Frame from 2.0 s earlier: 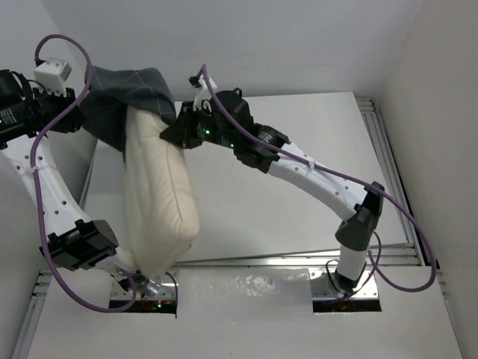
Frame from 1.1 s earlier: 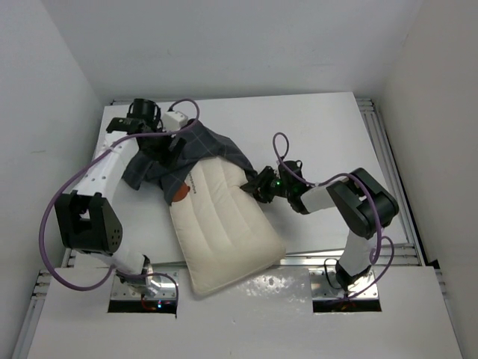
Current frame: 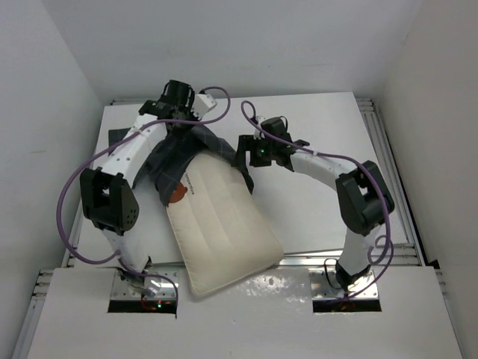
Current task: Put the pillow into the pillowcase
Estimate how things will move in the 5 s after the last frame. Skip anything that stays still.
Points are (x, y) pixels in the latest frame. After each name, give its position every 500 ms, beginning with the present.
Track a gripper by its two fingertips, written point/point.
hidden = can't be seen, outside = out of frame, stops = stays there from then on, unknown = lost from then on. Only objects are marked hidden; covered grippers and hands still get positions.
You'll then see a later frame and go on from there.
cream pillow: (219, 221) (222, 207) (222, 206) (223, 205) (223, 205) (223, 205) (225, 205) (226, 205) (223, 208) (219, 213) (216, 218)
dark grey checked pillowcase: (183, 153) (193, 142) (198, 138) (203, 136) (191, 137) (192, 138) (194, 138) (198, 138) (198, 140) (196, 143) (190, 149)
robot's left gripper: (181, 131)/(182, 132) (212, 104)/(216, 107) (209, 106)/(229, 123) (195, 125)/(213, 141) (206, 139)/(217, 150) (220, 140)/(221, 141) (226, 138)/(227, 139) (232, 140)/(232, 140) (233, 140)/(233, 141) (237, 144)/(238, 144) (240, 157)/(240, 157)
robot's right gripper: (233, 165)/(249, 164) (228, 147)/(245, 148) (247, 136)/(249, 137) (258, 127)/(259, 127) (261, 131)/(261, 132) (262, 137)/(263, 138) (275, 126)/(284, 131) (254, 147)/(268, 152) (249, 160)/(250, 160) (240, 162)/(241, 162) (238, 162)/(241, 161)

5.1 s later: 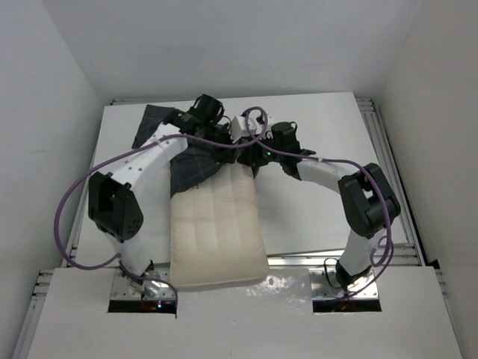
cream pillow: (216, 218) (212, 229) (210, 231) (211, 233) (211, 234) (211, 234) (211, 234) (210, 231) (209, 226) (213, 226) (217, 225)
dark grey checked pillowcase: (189, 150) (190, 150) (190, 153) (191, 159) (192, 160) (188, 157) (188, 156) (190, 154) (195, 153) (197, 154) (199, 156)
robot's left gripper: (236, 162)/(236, 163) (228, 143)/(229, 144) (233, 157)/(234, 158) (224, 176)/(225, 177) (224, 167)/(232, 182) (242, 168)/(248, 182) (246, 167)/(246, 169) (253, 155)/(254, 156) (260, 138)/(261, 139) (258, 159)/(258, 160) (243, 167)/(249, 179)
robot's right gripper: (238, 159)/(244, 158) (235, 174)/(235, 173) (233, 170)/(235, 169) (245, 168)/(254, 164) (249, 179)/(263, 177) (257, 190)/(268, 191) (252, 196)/(263, 199) (239, 188)/(239, 189) (233, 193)/(233, 193) (237, 188)/(238, 187) (246, 181)/(256, 178)

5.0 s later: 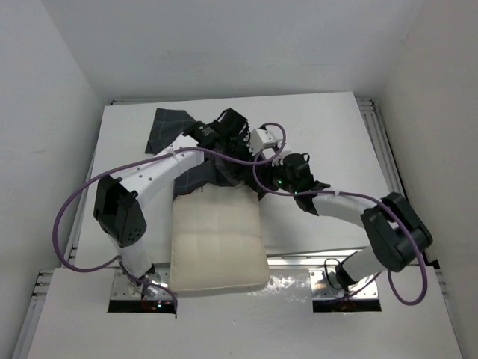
cream pillow: (217, 225) (217, 224) (217, 224) (219, 225) (223, 229) (228, 236) (228, 236) (227, 227) (227, 211) stops
dark grey checked pillowcase: (199, 156) (209, 156) (204, 151) (205, 152) (207, 154) (209, 159) (209, 159) (213, 158) (222, 154) (222, 154) (216, 155)
robot's left gripper: (243, 167)/(249, 179) (192, 157)/(200, 165) (170, 180)/(185, 197) (176, 191)/(177, 192) (176, 193)/(177, 194) (180, 199)/(181, 199) (179, 200)/(180, 201) (179, 208)/(180, 209) (187, 168)/(188, 169) (185, 193)/(186, 193) (185, 192)/(186, 193)
robot's right gripper: (246, 181)/(256, 178) (257, 187)/(266, 185) (254, 172)/(268, 172) (265, 170)/(270, 171) (274, 178)/(274, 178) (266, 188)/(280, 186) (271, 191)/(288, 195) (270, 190)/(270, 191) (267, 164)/(275, 167) (263, 198)/(279, 197) (243, 220)/(252, 220)

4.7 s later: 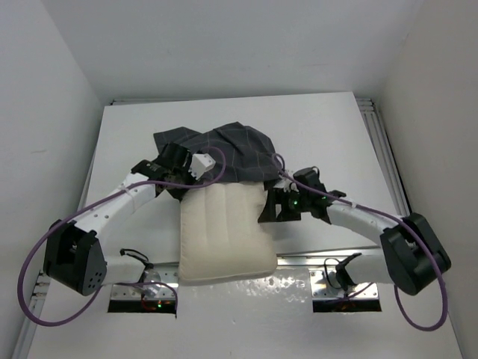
cream pillow: (226, 210) (222, 209) (227, 177) (226, 181) (220, 184) (214, 188) (215, 188) (217, 183) (214, 185) stops
dark grey checked pillowcase: (220, 155) (214, 156) (190, 139) (184, 144) (180, 149) (176, 153) (179, 153) (186, 153) (192, 155) stops
robot's left gripper: (185, 193)/(186, 194) (184, 192)/(185, 193) (182, 176)/(183, 177) (201, 209)/(201, 210) (206, 162)/(215, 184) (223, 155)/(231, 164) (241, 164)/(241, 165) (239, 187)/(239, 188) (202, 178)/(214, 204) (161, 213)/(170, 236) (165, 215)/(166, 218)
robot's right gripper: (259, 220)/(275, 219) (244, 218)/(245, 219) (254, 162)/(254, 162) (256, 161)/(256, 162) (244, 172)/(244, 173) (245, 178)/(246, 178) (243, 178)/(244, 179) (242, 160)/(243, 160) (244, 169)/(258, 171) (258, 182)/(268, 180) (251, 188)/(265, 184)

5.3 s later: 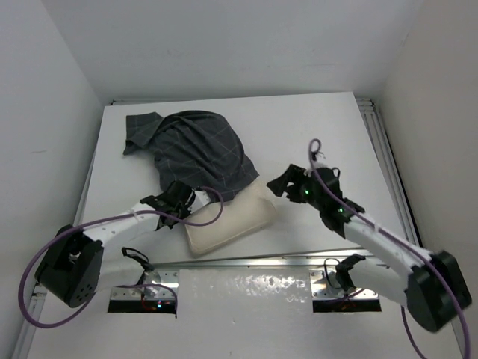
cream pillow: (214, 185) (214, 185) (209, 179) (198, 162) (196, 152) (200, 153) (204, 163) (216, 179) (220, 183) (217, 184) (214, 185)
dark grey checked pillowcase: (195, 153) (195, 153) (189, 153) (172, 151) (171, 152) (181, 162) (194, 175) (210, 194) (211, 204) (209, 212) (208, 214)
robot's left gripper: (168, 214)/(169, 215) (176, 208)/(177, 209) (179, 208)/(180, 209) (189, 185)/(190, 186) (212, 154)/(213, 155) (240, 126)/(240, 127) (242, 92)/(243, 93) (224, 92)/(225, 94) (229, 96)/(230, 98) (217, 101)/(217, 103) (212, 107)/(213, 109)
robot's right gripper: (267, 185)/(283, 188) (259, 207)/(272, 223) (244, 209)/(248, 218) (242, 161)/(242, 163) (241, 123)/(241, 125) (236, 100)/(238, 102) (212, 76)/(236, 79) (222, 97)/(245, 86) (233, 81)/(264, 72) (294, 103)/(314, 107) (248, 138)/(264, 143)

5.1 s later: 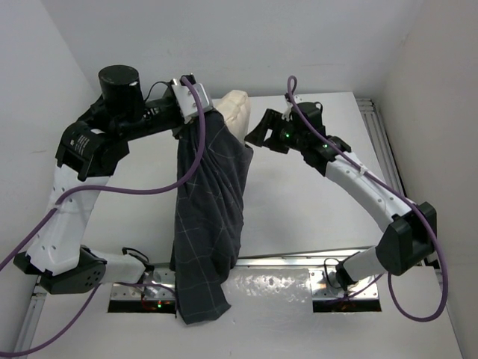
cream pillow: (214, 185) (215, 183) (229, 165) (258, 82) (264, 107) (262, 118) (256, 107) (246, 116) (232, 100) (195, 102) (137, 109)
dark grey checked pillowcase: (208, 215) (210, 213) (223, 202) (247, 108) (257, 140) (259, 116) (255, 92) (247, 95) (231, 77) (194, 79) (138, 85)
robot's left gripper: (212, 107)/(213, 109) (212, 107)/(213, 109) (212, 104)/(213, 105) (198, 71)/(199, 72) (202, 61)/(204, 62) (200, 38)/(201, 39) (179, 13)/(181, 14) (164, 41)/(165, 43) outside outside outside
robot's right gripper: (247, 138)/(263, 142) (242, 155)/(254, 159) (267, 126)/(268, 126) (321, 49)/(322, 49) (325, 61)/(326, 61) (337, 30)/(338, 30) (354, 4)/(356, 4) (334, 34)/(335, 34) outside outside (224, 10)/(224, 11)

